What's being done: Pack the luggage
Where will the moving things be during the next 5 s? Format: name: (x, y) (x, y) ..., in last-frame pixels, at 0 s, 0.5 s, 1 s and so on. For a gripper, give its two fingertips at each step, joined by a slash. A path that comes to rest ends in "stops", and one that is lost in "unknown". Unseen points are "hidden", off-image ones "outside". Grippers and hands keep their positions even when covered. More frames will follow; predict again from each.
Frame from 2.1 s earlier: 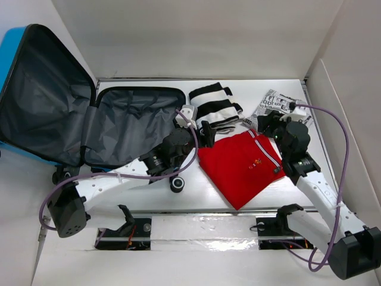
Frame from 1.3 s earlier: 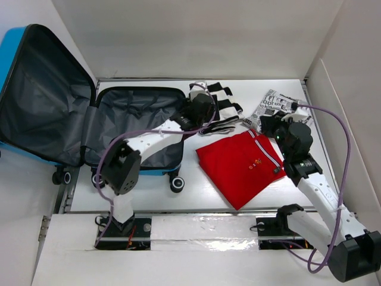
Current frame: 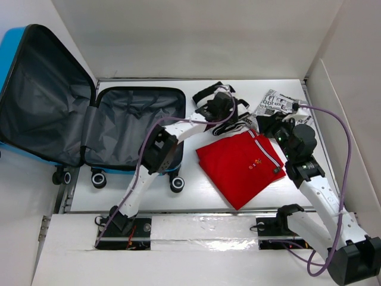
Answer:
black and white striped garment: (221, 108) (223, 108) (224, 108) (223, 106) (176, 97) (158, 117) (145, 128) (143, 129) (141, 129) stops
folded red garment: (240, 166) (240, 166) (240, 166) (240, 166) (240, 166) (240, 166) (240, 166) (240, 166) (240, 166) (236, 162) (227, 151)
robot's left gripper: (220, 116)/(236, 116) (198, 112)/(211, 109) (206, 116)/(218, 112) (215, 108)/(216, 108) (164, 82)/(165, 82) (137, 131)/(138, 130) (121, 129)/(125, 125) (145, 111)/(153, 105) (148, 122)/(153, 119) (183, 127)/(193, 125) (193, 144)/(203, 144)
robot's right gripper: (257, 115)/(261, 116) (254, 116)/(259, 117) (251, 117)/(257, 117) (253, 115)/(255, 115) (253, 116)/(255, 116) (253, 116)/(255, 116) (251, 117)/(256, 116) (246, 119)/(246, 119) (225, 149)/(225, 149) (209, 157)/(215, 155) (219, 140)/(224, 140)

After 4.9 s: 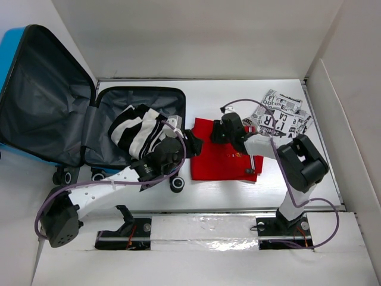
folded red garment: (226, 151) (230, 151) (233, 150) (236, 153) (236, 153) (227, 144) (180, 117) (149, 124) (143, 129) stops
robot's left gripper: (192, 140)/(202, 140) (193, 148)/(206, 149) (194, 139)/(210, 139) (199, 149)/(216, 150) (205, 148)/(219, 147) (213, 141)/(215, 141) (150, 101)/(153, 100) (120, 131)/(121, 129) (107, 138)/(117, 121) (109, 110)/(113, 105) (171, 123)/(173, 122)
robot's right gripper: (211, 136)/(216, 136) (233, 146)/(240, 146) (222, 159)/(228, 160) (233, 158)/(244, 161) (232, 152)/(245, 150) (235, 147)/(247, 144) (235, 144)/(249, 143) (238, 144)/(251, 142) (243, 144)/(254, 144) (252, 144)/(259, 146) (246, 121)/(259, 125)

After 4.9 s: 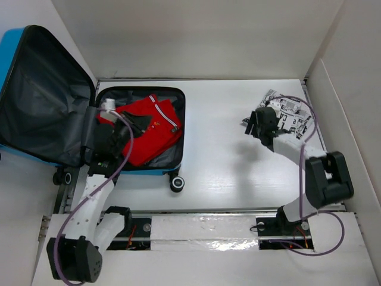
newspaper-print garment: (279, 118) (278, 117) (266, 118) (247, 119) (242, 119) (242, 118) (243, 117) (233, 116) (185, 117) (146, 119) (143, 124)
robot's left gripper: (148, 116)/(149, 115) (182, 134)/(190, 134) (198, 147)/(208, 150) (195, 147)/(209, 149) (226, 136)/(228, 136) (221, 131)/(237, 126) (224, 126)/(229, 125) (223, 118)/(226, 118) (142, 97)/(145, 96) (117, 128)/(119, 126) (106, 138)/(120, 127)
robot's right gripper: (251, 128)/(264, 132) (246, 120)/(255, 122) (242, 122)/(243, 122) (210, 105)/(221, 111) (263, 114)/(264, 114) (257, 122)/(268, 125) (258, 121)/(269, 123) (257, 122)/(267, 124) (255, 123)/(265, 125) (253, 124)/(263, 126) (244, 128)/(253, 128)

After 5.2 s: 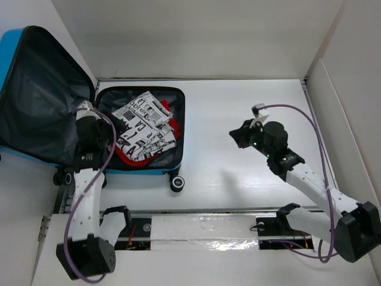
robot's left gripper: (111, 130)/(123, 122) (129, 103)/(131, 104) (119, 107)/(123, 107) (87, 140)/(97, 132) (56, 159)/(66, 146) (41, 155)/(47, 145) (49, 168)/(59, 151) (37, 153)/(45, 138) (44, 170)/(53, 153) (42, 158)/(50, 144) (40, 151)/(41, 149)
robot's right gripper: (229, 132)/(229, 132) (165, 130)/(165, 130) (138, 145)/(139, 145) (220, 122)/(226, 120) (219, 128)/(226, 125) (211, 133)/(218, 129) (210, 136)/(217, 131) stops

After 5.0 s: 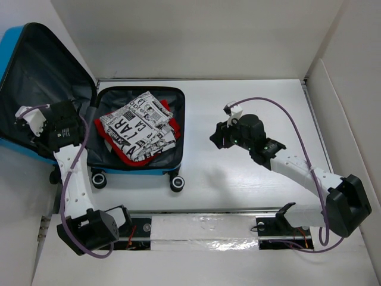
folded red garment: (139, 132) (139, 132) (139, 132) (139, 132) (139, 132) (154, 132) (181, 133) (192, 133) (199, 128) stops
newspaper-print garment: (141, 127) (141, 127) (141, 127) (141, 127) (141, 127) (155, 127) (182, 128) (191, 129) hidden hidden hidden
blue suitcase with fish pictures: (89, 108) (114, 113) (135, 121) (136, 121) (137, 121) (154, 122) (182, 125) (193, 126) (195, 124) stops
robot's left gripper: (40, 151)/(41, 149) (111, 134)/(113, 133) (158, 143)/(175, 146) (75, 98)/(81, 91) (72, 124)/(77, 118) (86, 136)/(91, 129) (129, 141)/(134, 135) (150, 143)/(151, 142) (179, 165)/(182, 164) (181, 166)/(186, 166) (164, 148)/(176, 145)
robot's right gripper: (210, 138)/(217, 134) (210, 138)/(217, 134) (220, 130)/(224, 129) (222, 129)/(222, 129) (219, 131)/(219, 131) (222, 130)/(222, 130) (243, 115)/(260, 114) (230, 104)/(243, 104) (190, 85)/(203, 81) (251, 98)/(251, 98) (257, 127)/(267, 129)

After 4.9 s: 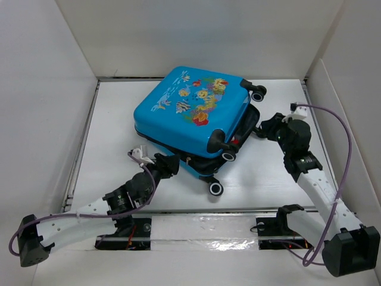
blue suitcase with fish pictures: (196, 122) (196, 122) (196, 123) (197, 123) (197, 124) (196, 123) (194, 123) (198, 114) stops
robot's left gripper: (168, 155)/(178, 154) (148, 104)/(160, 96) (131, 94)/(140, 85) (142, 109)/(148, 102) (140, 134)/(145, 128) (165, 168)/(172, 166) (173, 173)/(181, 172) (168, 151)/(178, 150) (127, 129)/(141, 117) (130, 86)/(140, 73) (152, 95)/(161, 86)
robot's right gripper: (262, 122)/(267, 123) (251, 133)/(252, 133) (254, 136)/(254, 136) (250, 131)/(250, 131) (246, 116)/(246, 116) (214, 82)/(216, 82) (204, 76)/(217, 73) (224, 94)/(224, 94) (249, 120)/(253, 120) (262, 125)/(262, 125) (261, 119)/(261, 119)

